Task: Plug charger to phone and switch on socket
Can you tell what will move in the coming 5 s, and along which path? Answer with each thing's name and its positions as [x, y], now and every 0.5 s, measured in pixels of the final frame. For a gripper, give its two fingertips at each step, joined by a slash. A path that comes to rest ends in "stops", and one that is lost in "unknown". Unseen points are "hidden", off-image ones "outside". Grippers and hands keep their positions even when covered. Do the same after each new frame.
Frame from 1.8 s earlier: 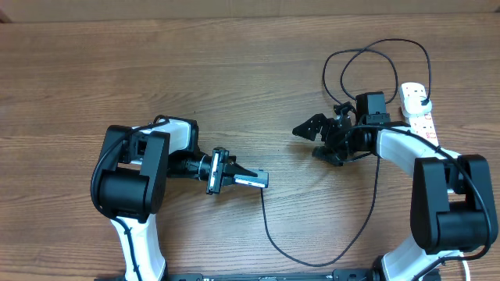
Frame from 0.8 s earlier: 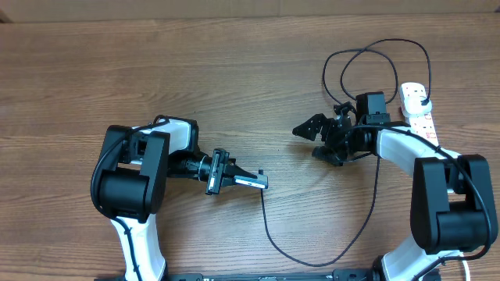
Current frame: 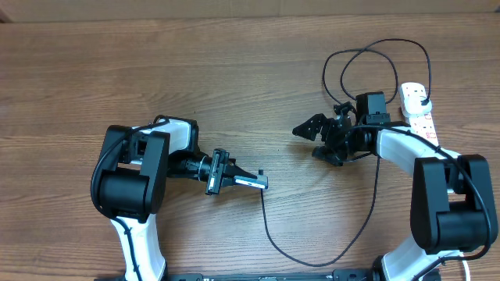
Galaxy smartphone: [251, 181] [251, 181] [254, 161] [254, 130] [248, 121] [245, 122] [245, 125] [242, 123] [223, 118] [202, 115] [202, 117]
robot's left gripper: [256, 179]/[256, 178] [256, 179]/[256, 178] [260, 159]/[260, 159] [262, 133]/[262, 133] [249, 122]/[249, 122] [250, 126]/[250, 126] [250, 127]/[250, 126] [250, 126]/[250, 126] [215, 114]/[215, 114] [207, 116]/[206, 116] [207, 118]/[207, 118]
robot's right gripper: [296, 134]/[314, 152] [296, 134]/[314, 152] [296, 134]/[314, 152] [296, 134]/[314, 152] [296, 134]/[314, 152] [295, 138]/[314, 156] [298, 154]/[312, 164] [284, 186]/[314, 187] [266, 205]/[298, 192] [249, 184]/[282, 172] [264, 175]/[266, 175]

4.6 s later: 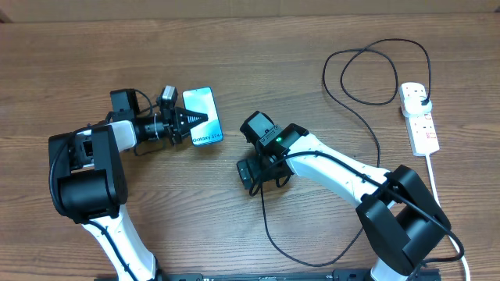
black charging cable: [352, 140] [352, 140] [352, 140] [354, 139] [358, 137] [362, 134] stops
robot's right gripper: [246, 180]/[279, 169] [266, 176]/[266, 176] [261, 176]/[265, 175] [243, 202]/[275, 193] [276, 202]/[311, 189] [301, 172]/[337, 171] [302, 157]/[322, 160] [311, 149]/[325, 152] [312, 149]/[317, 151] [313, 152]/[315, 152] [309, 152]/[309, 152]

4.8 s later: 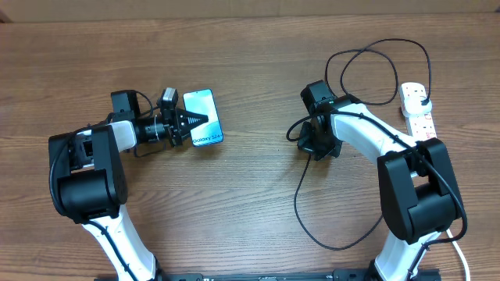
Galaxy smartphone: [203, 118] [202, 122] [203, 98] [216, 77] [222, 80] [224, 84] [223, 85] [222, 84] [221, 83] [224, 83] [226, 84]
black charging cable: [364, 133] [365, 133] [359, 132] [350, 127] [346, 124] stops
robot's left gripper: [207, 119]/[207, 119] [208, 128]/[208, 128] [197, 90]/[197, 90] [229, 82]/[229, 82] [228, 82]/[228, 82] [231, 89]/[231, 89] [227, 89]/[227, 89] [227, 89]/[227, 89] [227, 87]/[227, 87] [232, 88]/[232, 88] [232, 88]/[232, 88]
robot's right gripper: [313, 152]/[313, 152] [306, 148]/[306, 148] [283, 158]/[283, 158] [248, 152]/[248, 152] [240, 141]/[240, 141] [238, 144]/[238, 144] stops

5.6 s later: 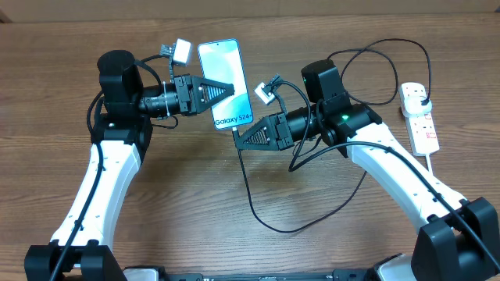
robot's left gripper: [231, 88]/[231, 88] [231, 88]/[231, 88] [231, 87]/[231, 87] [231, 86]/[231, 86] [230, 85]/[230, 85] [227, 80]/[227, 80] [226, 79]/[226, 79] [233, 89]/[233, 89] stops
robot's right gripper: [239, 144]/[239, 144] [240, 142]/[240, 142] [242, 141]/[242, 141] [241, 138]/[241, 138] [240, 135]/[240, 135] [237, 128]/[237, 128] [236, 124]/[236, 124] [235, 116]/[241, 114] [241, 137]/[245, 136] stops

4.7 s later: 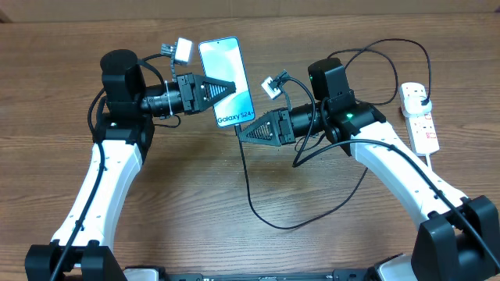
Galaxy smartphone: [227, 82] [226, 83] [224, 82] [223, 80] [230, 92] [237, 105] [237, 106] [236, 104] [238, 106] [256, 117] [260, 131]
black charging cable: [345, 124] [345, 124] [345, 124] [345, 124] [345, 126] [344, 130] [344, 130] [344, 130] [344, 130] [348, 135] [350, 138]
robot's left gripper: [233, 86]/[233, 86] [234, 85]/[234, 85] [232, 88]/[232, 87] [231, 87]/[231, 87] [238, 99]/[238, 99] [242, 111]/[242, 111] [242, 112]/[242, 113] [241, 109]/[241, 111] [235, 101]/[235, 114] [187, 82]/[195, 87] [186, 81]/[195, 86]
robot's right gripper: [242, 137]/[244, 135] [242, 133]/[242, 133] [240, 132]/[240, 132] [239, 129]/[239, 129] [238, 120]/[243, 116] [256, 124]/[252, 118] [244, 130]/[244, 128] [243, 129]/[243, 128] [244, 129]/[244, 129] [262, 139]/[262, 139] [264, 149]/[264, 149]

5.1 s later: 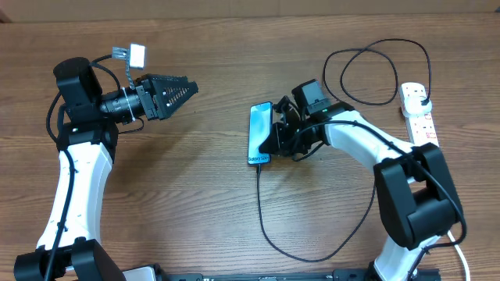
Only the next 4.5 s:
Galaxy smartphone: [260, 133] [253, 139] stops
robot's right gripper: [263, 150]/[263, 150] [254, 156]/[258, 157] [257, 156]/[262, 156] [253, 155]/[263, 156] [253, 151]/[273, 153] [282, 121]/[318, 120] [357, 102]/[395, 114] [416, 102]/[450, 124] [439, 114]/[465, 141] [434, 115]/[457, 142]

